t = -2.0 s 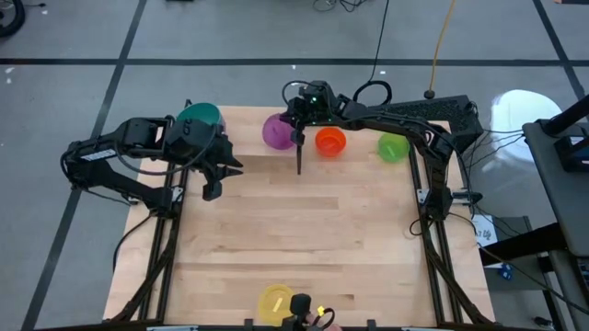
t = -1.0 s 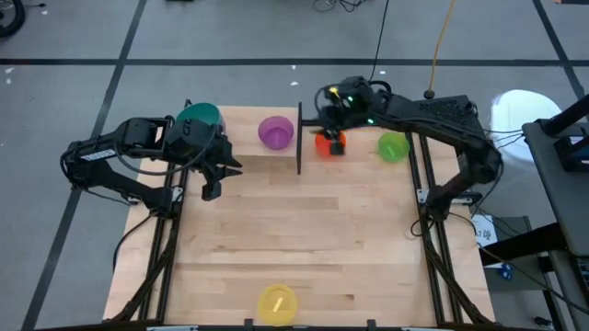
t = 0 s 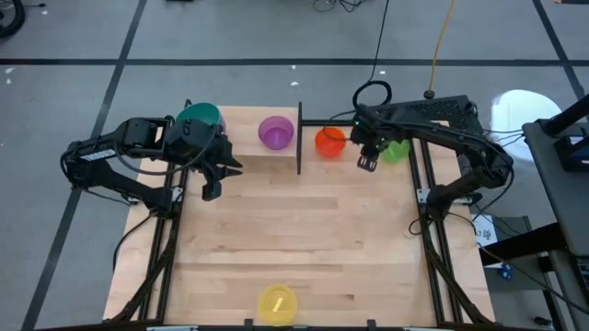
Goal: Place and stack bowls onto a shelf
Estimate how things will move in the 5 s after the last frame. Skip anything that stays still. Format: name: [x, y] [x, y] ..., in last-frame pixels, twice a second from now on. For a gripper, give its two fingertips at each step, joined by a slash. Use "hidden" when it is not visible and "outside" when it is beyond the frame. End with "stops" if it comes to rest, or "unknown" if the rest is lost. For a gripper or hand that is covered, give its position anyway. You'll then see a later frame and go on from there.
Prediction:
small green bowl: [393, 147] [393, 147] [393, 147] [387, 134] [381, 120] [375, 107] [326, 105] [285, 107] [277, 119] [277, 124] [276, 129]
robot's right gripper: [364, 153]/[366, 148] [377, 152]/[381, 149] [382, 154]/[386, 152] [381, 156]/[384, 154] [382, 151]/[382, 151] [368, 120]/[368, 120] [318, 123]/[318, 123] [284, 126]/[284, 126] [280, 136]/[280, 136] [279, 141]/[279, 139] [275, 134]/[274, 125]

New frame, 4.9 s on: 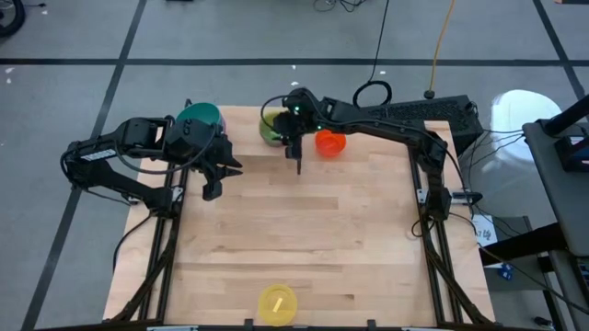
small orange bowl: [330, 142] [330, 142] [330, 142] [330, 142] [330, 142] [331, 142] [336, 138] [346, 117] [339, 84] [318, 96] [298, 108]
robot's right gripper: [274, 138]/[274, 129] [304, 131]/[304, 121] [346, 149]/[344, 141] [341, 155]/[340, 147] [336, 160]/[335, 152] [336, 158]/[335, 151] [332, 150]/[332, 149] [342, 133]/[342, 133] [336, 103]/[336, 103] [294, 119]/[294, 119] [281, 136]/[281, 136]

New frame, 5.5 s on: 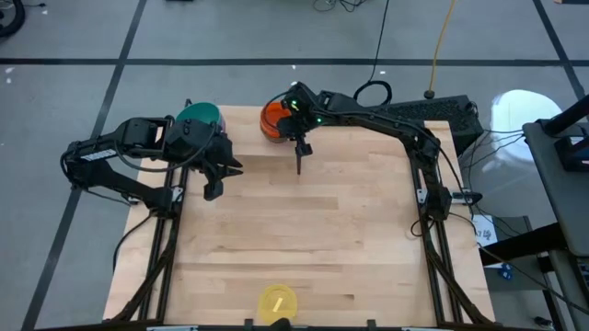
small yellow bowl: [277, 304] [277, 304] [277, 304] [277, 304] [277, 305] [277, 306] [277, 307] [276, 307] [276, 300] [280, 264] [275, 191]
robot's left gripper: [242, 167]/[242, 173] [242, 167]/[242, 173] [238, 169]/[238, 175] [241, 198]/[242, 204] [257, 254]/[258, 260] [267, 278]/[268, 284] [272, 285]/[273, 291] [272, 282]/[273, 287] [274, 283]/[274, 284] [276, 250]/[276, 250] [268, 180]/[268, 180]
robot's right gripper: [281, 135]/[281, 135] [282, 132]/[281, 127] [280, 130]/[279, 122] [314, 98]/[315, 89] [354, 85]/[357, 75] [365, 88]/[368, 78] [365, 93]/[367, 83] stops

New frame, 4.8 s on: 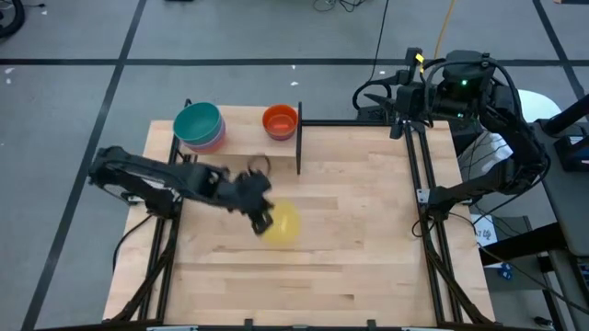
small yellow bowl: [280, 222] [268, 145] [270, 104] [273, 106] [275, 116] [276, 117] [276, 116] [276, 119] stops
robot's left gripper: [274, 210]/[274, 210] [258, 135]/[258, 135] [258, 87]/[258, 87] [271, 100]/[271, 100] [267, 107]/[267, 107] [268, 105]/[269, 106] [267, 105]/[268, 107] [266, 105]/[268, 107] [262, 98]/[265, 102] [225, 114]/[229, 119] [215, 141]/[219, 146]
robot's right gripper: [365, 93]/[367, 83] [365, 93]/[367, 83] [369, 84]/[372, 74] [370, 82]/[374, 73] [370, 82]/[374, 73] [370, 82]/[374, 73] [370, 82]/[374, 73] [370, 82]/[374, 73] [372, 82]/[375, 73] [378, 81]/[382, 71] [378, 81]/[382, 71]

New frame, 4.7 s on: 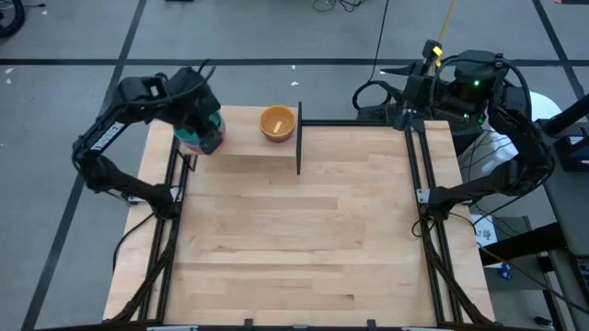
robot's left gripper: [218, 128]/[221, 133] [210, 151]/[215, 155] [202, 147]/[206, 151] [204, 146]/[209, 150] [212, 141]/[217, 145] [213, 140]/[218, 145] [213, 140]/[218, 145] [213, 140]/[218, 145] [213, 140]/[217, 145] [187, 135]/[190, 139] [154, 134]/[154, 134]
robot's right gripper: [378, 81]/[382, 71] [378, 81]/[382, 71] [378, 81]/[381, 71] [376, 98]/[379, 89] [340, 127]/[341, 120] [320, 142]/[321, 136] [304, 146]/[304, 146] [296, 148]/[296, 148] [300, 144]/[300, 144] [348, 125]/[348, 125] [391, 125]/[391, 125]

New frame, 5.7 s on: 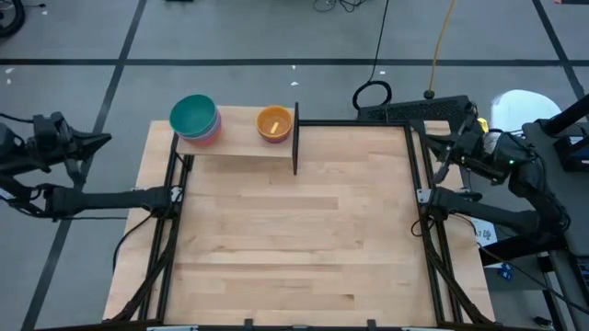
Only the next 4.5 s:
robot's left gripper: [116, 135]/[116, 136] [106, 145]/[106, 145] [96, 156]/[96, 156] [98, 163]/[98, 163] [120, 163]/[120, 164] [132, 161]/[132, 161] [149, 158]/[149, 159] [180, 152]/[181, 153] [203, 156]/[203, 156] [217, 161]/[218, 163]
robot's right gripper: [418, 134]/[418, 134] [440, 144]/[440, 143] [439, 146]/[439, 146] [415, 146]/[415, 146] [391, 150]/[391, 150] [381, 153]/[381, 153] stops

